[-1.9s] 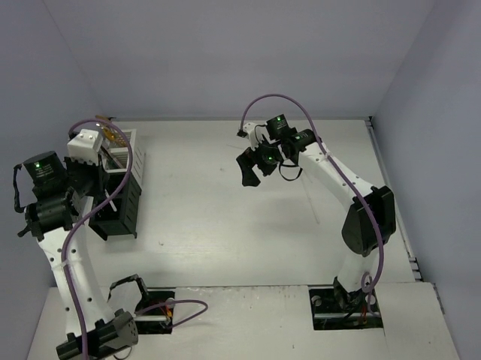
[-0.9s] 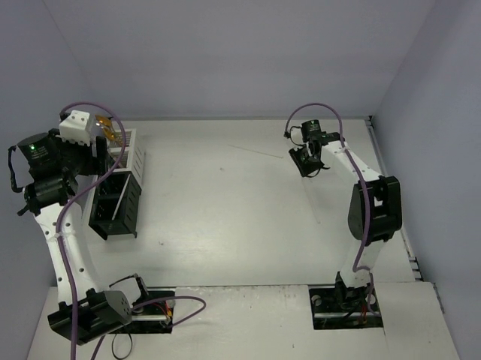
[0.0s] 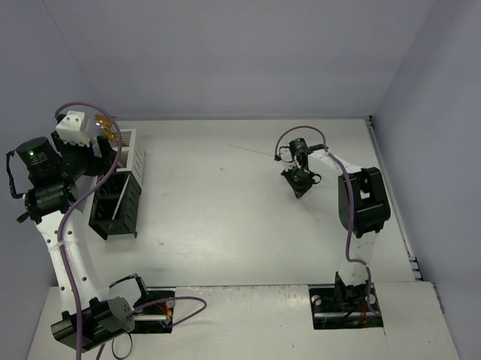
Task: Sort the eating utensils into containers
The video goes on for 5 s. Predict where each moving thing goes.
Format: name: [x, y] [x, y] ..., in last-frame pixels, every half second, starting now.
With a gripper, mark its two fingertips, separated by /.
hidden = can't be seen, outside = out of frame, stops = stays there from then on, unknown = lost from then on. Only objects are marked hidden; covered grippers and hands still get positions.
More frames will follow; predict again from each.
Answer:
white chopstick: [301, 200] [247, 180] [221, 176] [167, 163] [111, 172] [102, 184] [111, 184] [116, 184] [116, 184] [116, 184] hidden
white chopstick: [256, 150] hidden hidden [256, 150] [256, 150] [256, 150] [256, 150] [256, 150] [256, 150] [249, 157] [222, 146]
robot's left gripper: [93, 150]/[120, 153] [195, 170]/[209, 174] [206, 163]/[217, 165] [189, 154]/[191, 154] [96, 152]/[99, 152] [102, 171]/[106, 171] [97, 168]/[119, 172] [101, 165]/[123, 170] [100, 162]/[124, 168] [95, 148]/[120, 153] [136, 143]/[153, 139]
robot's right gripper: [297, 197]/[298, 196] [240, 166]/[241, 165] [219, 181]/[220, 180] [218, 184]/[229, 169] [246, 168]/[263, 156] [250, 172]/[268, 159] [261, 166]/[276, 155] [271, 158]/[282, 149] [267, 160]/[272, 156] [268, 175]/[269, 174] [241, 154]/[242, 154]

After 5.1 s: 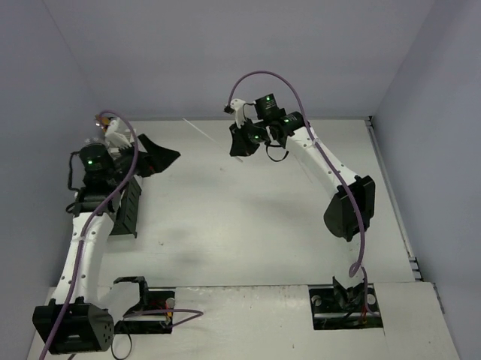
white chopstick: [213, 139] [194, 156] [188, 165] [147, 171] [99, 186] [102, 195] [112, 198] [117, 198] stops
white chopstick: [298, 162] hidden hidden [298, 162] [298, 162] [298, 162] [298, 162] [298, 162] [294, 164] [276, 166] hidden
robot's left gripper: [163, 156]/[179, 151] [183, 157]/[198, 149] [180, 145]/[185, 141] [156, 143]/[158, 142] [102, 161]/[105, 161] [100, 169]/[103, 169] [89, 161]/[114, 164] [100, 145]/[128, 154] [100, 149]/[128, 158] [125, 123]/[149, 145] [226, 170]/[219, 198]
robot's right gripper: [230, 155]/[231, 154] [211, 168]/[211, 167] [205, 176]/[206, 174] [209, 175]/[222, 156] [233, 166]/[249, 148] [239, 167]/[256, 149] [265, 160]/[281, 149] [297, 171]/[308, 166] [298, 161]/[299, 160] [275, 167]/[276, 166] [243, 176]/[243, 176]

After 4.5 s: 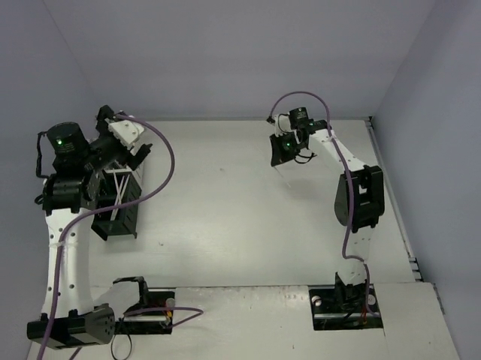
white chopstick: [274, 166] hidden hidden hidden hidden [127, 181] [103, 184] [95, 187] [111, 196] [120, 198] hidden
robot's left gripper: [130, 120]/[153, 144] [230, 173]/[222, 200] [254, 191]/[240, 213] [248, 197]/[246, 200] [239, 191]/[238, 194] [124, 152]/[127, 153] [99, 162]/[103, 161] [79, 161]/[82, 160] [75, 166]/[98, 160] [110, 122]/[140, 127] [177, 157]/[201, 165]
robot's right gripper: [271, 165]/[272, 165] [242, 177]/[243, 177] [234, 185]/[234, 185] [233, 186]/[234, 187] [247, 159]/[260, 162] [263, 149]/[279, 149] [263, 151]/[279, 151] [263, 155]/[278, 155] [263, 155]/[279, 155] [275, 153]/[295, 148] [291, 148]/[315, 142]

